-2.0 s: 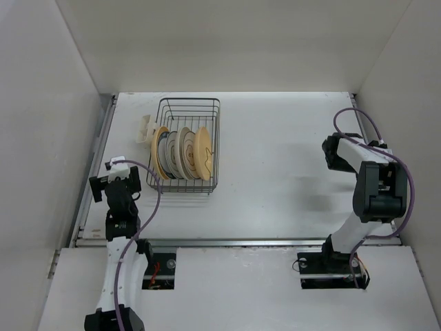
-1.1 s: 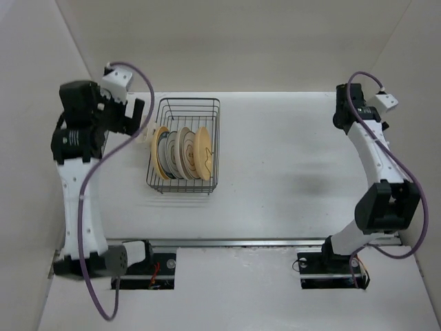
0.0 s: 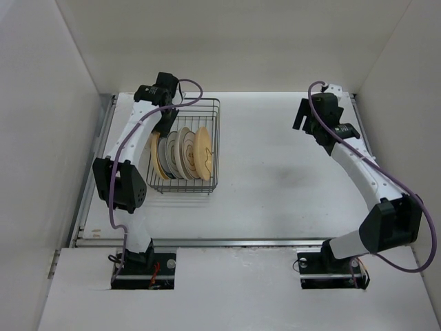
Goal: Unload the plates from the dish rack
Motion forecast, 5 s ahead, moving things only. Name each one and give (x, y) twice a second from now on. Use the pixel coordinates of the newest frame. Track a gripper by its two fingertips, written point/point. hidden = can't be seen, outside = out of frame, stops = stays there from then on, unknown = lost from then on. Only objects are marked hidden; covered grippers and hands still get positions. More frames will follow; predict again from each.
yellow plate: (161, 153) (159, 153) (161, 143) hidden (180, 83) (218, 141) (214, 142) (236, 133) (263, 138) (286, 143) (283, 143)
robot's left gripper: (154, 132)/(161, 135) (155, 132)/(157, 134) (152, 110)/(154, 111) (147, 88)/(148, 89) (153, 64)/(156, 65) (199, 124)/(200, 124) (195, 122)/(197, 123) (173, 113)/(198, 121) (148, 133)/(165, 137) (157, 142)/(166, 144) (148, 131)/(167, 135)
robot's right gripper: (300, 121)/(322, 126) (300, 124)/(321, 129) (297, 124)/(319, 128) (292, 121)/(313, 125) (256, 117)/(275, 117) (233, 122)/(248, 121) (231, 130)/(231, 130) (272, 127)/(272, 127) (303, 152)/(303, 152) (300, 148)/(312, 157) (301, 142)/(313, 151)

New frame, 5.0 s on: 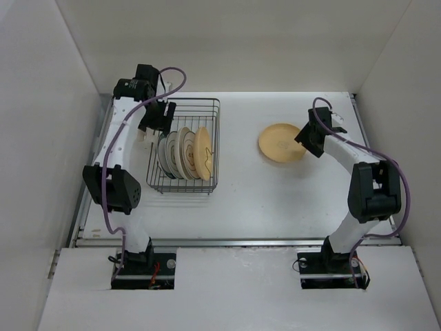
white plate with green lettered rim: (167, 155) (167, 155) (167, 152) (166, 132) (175, 93) (207, 113) (213, 123) (248, 143) (246, 178) stops
white plate with thin dark rim: (175, 155) (175, 155) (175, 155) (175, 156) (175, 156) (175, 156) (175, 156) (175, 156) (175, 156) (173, 156) (169, 131)
robot's left gripper: (147, 130)/(166, 135) (146, 140)/(161, 142) (159, 148)/(161, 148) (149, 122)/(151, 122) (159, 91)/(162, 92) (198, 115)/(199, 115) (181, 117)/(200, 114) (148, 125)/(174, 128) (151, 141)/(169, 144) (167, 152)/(170, 153) (161, 133)/(163, 133)
robot's right gripper: (301, 142)/(313, 151) (299, 143)/(311, 151) (300, 145)/(311, 153) (303, 135)/(317, 144) (252, 118)/(269, 120) (230, 125)/(239, 126) (232, 128)/(232, 128) (264, 145)/(264, 145) (262, 183)/(264, 183) (260, 182)/(271, 186) (261, 167)/(277, 171)

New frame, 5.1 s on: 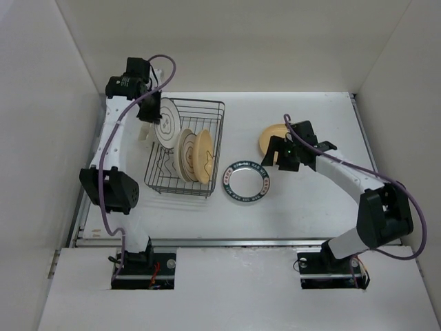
white plate with thin dark rim: (167, 123) (188, 100) (212, 113) (226, 129) (246, 158) (246, 174) (243, 176) stops
robot's left gripper: (157, 122)/(159, 122) (168, 93)/(170, 94) (204, 116)/(204, 116) (191, 120)/(209, 122) (153, 116)/(180, 123) (154, 115)/(180, 126) (158, 130)/(178, 140) (159, 126)/(180, 135) (169, 127)/(184, 134) (173, 134)/(179, 137) (175, 142)/(177, 143)
robot's right gripper: (262, 164)/(278, 168) (247, 132)/(261, 131) (235, 127)/(238, 127) (245, 129)/(245, 129) (267, 164)/(267, 164) (256, 180)/(267, 182) (258, 183)/(274, 183) stops

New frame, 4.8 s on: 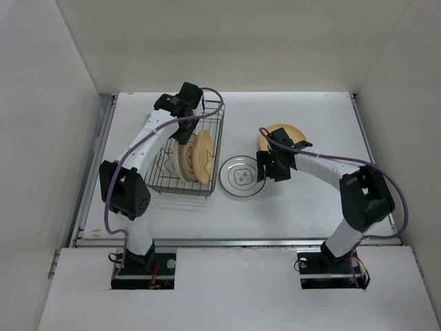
cream plate: (184, 155) (181, 148) (175, 116) (210, 119) (218, 122) (266, 124) (282, 137) (280, 145) stops
white plate with thin dark rim: (192, 157) (192, 157) (192, 157) (192, 157) (192, 157) (192, 157) (192, 157) (192, 157) (192, 157) (190, 152) (181, 99)
robot's left gripper: (172, 138)/(179, 142) (173, 133)/(176, 134) (157, 98)/(161, 99) (189, 109)/(191, 108) (194, 115)/(204, 113) (158, 114)/(186, 117) (159, 132)/(185, 139) (165, 136)/(188, 145) (176, 150)/(186, 154) (181, 146)/(183, 146) (167, 98)/(169, 98)
robot's right gripper: (258, 180)/(274, 180) (258, 180)/(274, 180) (251, 158)/(271, 160) (228, 119)/(244, 119) (233, 119)/(235, 119) (291, 123)/(293, 125) (295, 145)/(300, 149) (293, 150)/(306, 160) (292, 149)/(306, 159) (293, 147)/(307, 156) (271, 131)/(288, 136)

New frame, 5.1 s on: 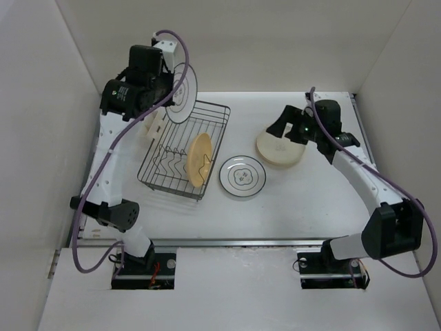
wire dish rack: (183, 148) (183, 148) (183, 148) (183, 148) (183, 148) (180, 145) (176, 141) stops
white plate with thin dark rim: (181, 93) (231, 125) (236, 125) (256, 144) (247, 171) (245, 175) stops
yellow plate: (199, 160) (199, 160) (199, 160) (199, 160) (199, 160) (196, 156) (195, 150) (194, 150) (194, 150) (194, 150) (193, 144)
robot's left gripper: (169, 96)/(171, 96) (216, 125)/(217, 125) (189, 119)/(211, 119) (127, 156)/(150, 158) (126, 166)/(147, 168) (147, 171)/(149, 171) (144, 172)/(146, 171) (133, 164)/(148, 161) (160, 119)/(188, 127) (177, 129)/(198, 143) (182, 136)/(184, 137)
robot's right gripper: (267, 129)/(284, 134) (241, 126)/(249, 127) (246, 126)/(246, 127) (267, 145)/(267, 145) (253, 173)/(259, 174) (254, 173)/(272, 174) (252, 177)/(270, 177) (250, 162)/(269, 163) (251, 156)/(270, 156) (254, 158)/(273, 159) (254, 158)/(273, 159)

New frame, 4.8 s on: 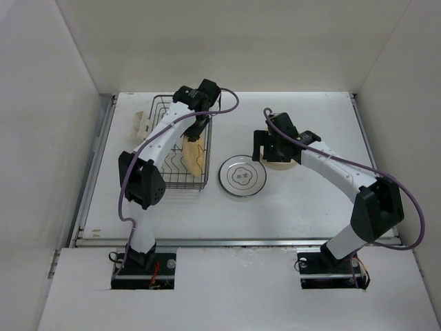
wire dish rack: (175, 141) (176, 142) (175, 142) (175, 143) (175, 143) (175, 143) (175, 143) (176, 143) (175, 142) (166, 137) (159, 134)
yellow plate: (194, 150) (192, 135) (197, 115) (214, 123) (232, 132) (263, 134) (280, 140) stops
robot's left gripper: (183, 137)/(188, 140) (181, 127)/(183, 128) (174, 90)/(176, 91) (200, 122)/(202, 122) (190, 122)/(211, 122) (121, 137)/(150, 141) (110, 166)/(137, 170) (127, 171)/(145, 174) (139, 173)/(142, 173) (134, 175)/(136, 175) (124, 166)/(127, 166)
robot's right gripper: (254, 158)/(273, 159) (254, 157)/(274, 158) (242, 145)/(261, 146) (237, 128)/(249, 132) (242, 134)/(242, 134) (295, 132)/(296, 133) (295, 149)/(302, 154) (298, 151)/(308, 157) (306, 136)/(317, 144) (315, 130)/(327, 141) (328, 127)/(344, 140)

